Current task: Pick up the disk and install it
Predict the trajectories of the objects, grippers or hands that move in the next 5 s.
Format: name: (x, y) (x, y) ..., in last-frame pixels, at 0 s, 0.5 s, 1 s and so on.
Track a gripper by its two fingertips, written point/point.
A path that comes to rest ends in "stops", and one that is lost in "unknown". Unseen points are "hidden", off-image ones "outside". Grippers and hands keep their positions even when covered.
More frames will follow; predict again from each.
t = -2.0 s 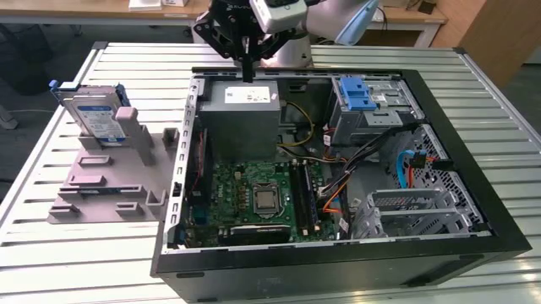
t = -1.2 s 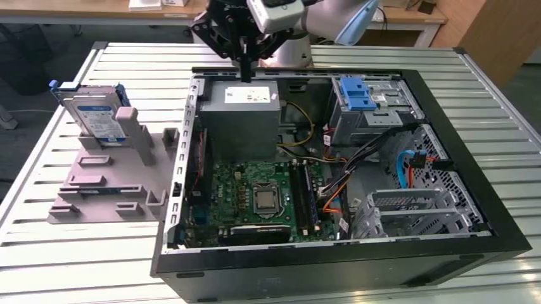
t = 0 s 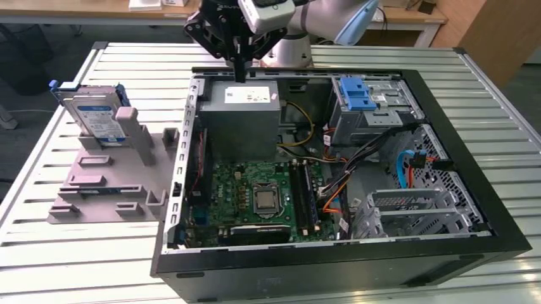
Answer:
gripper: (238, 83)/(243, 83) (237, 83)/(241, 83) (235, 83)/(240, 83) (234, 83)/(239, 83) (233, 84)/(238, 84) (232, 84)/(237, 84) (231, 84)/(236, 84) (230, 84)/(235, 84) (228, 84)/(233, 84) stops

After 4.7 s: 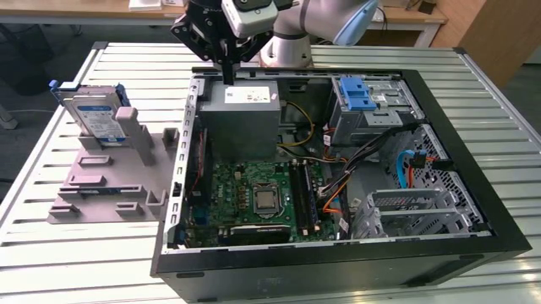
gripper: (227, 84)/(232, 84) (225, 85)/(230, 85) (223, 85)/(229, 85) (222, 85)/(227, 85) (220, 86)/(226, 86) (219, 86)/(224, 86) (218, 86)/(223, 86) (216, 86)/(221, 86) (214, 87)/(219, 87) stops

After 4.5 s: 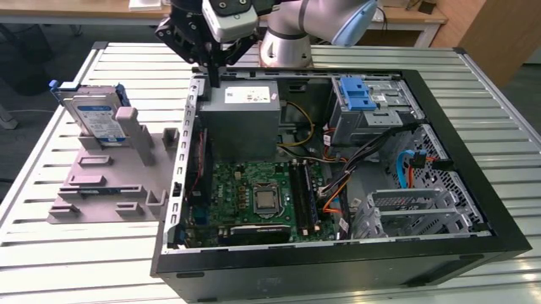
gripper: (212, 87)/(217, 87) (211, 87)/(216, 87) (210, 88)/(215, 88) (208, 88)/(213, 88) (206, 89)/(211, 89) (205, 89)/(210, 89) (203, 89)/(208, 89) (202, 89)/(207, 89) (200, 89)/(205, 89) stops

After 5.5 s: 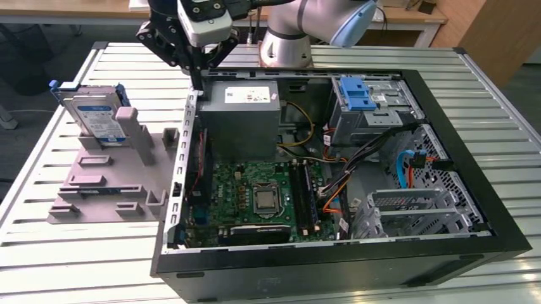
gripper: (195, 90)/(200, 90) (194, 90)/(199, 90) (192, 90)/(197, 90) (191, 91)/(196, 91) (189, 91)/(194, 91) (188, 91)/(193, 91) (186, 91)/(191, 91) (185, 92)/(190, 92) (183, 92)/(188, 92) stops

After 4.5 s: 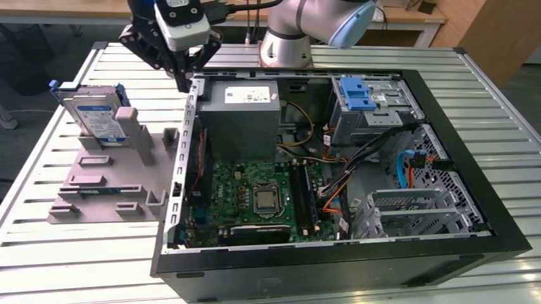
gripper: (181, 92)/(186, 92) (180, 93)/(185, 93) (178, 93)/(183, 93) (177, 93)/(182, 93) (175, 93)/(180, 93) (173, 94)/(178, 94) (172, 94)/(177, 94) (170, 94)/(175, 94) (169, 94)/(174, 94) stops

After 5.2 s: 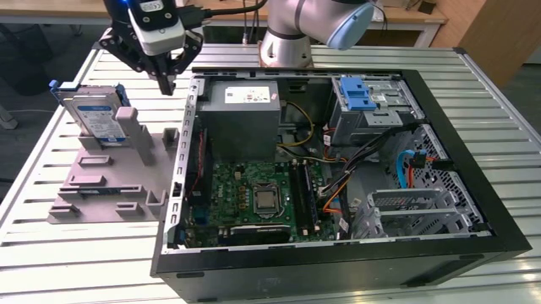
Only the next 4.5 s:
gripper: (165, 95)/(170, 95) (162, 95)/(168, 95) (160, 95)/(165, 95) (158, 95)/(163, 95) (152, 96)/(157, 96) (150, 96)/(155, 96) (150, 96)/(155, 96) (149, 94)/(154, 94) (146, 92)/(152, 92) (144, 91)/(150, 91)

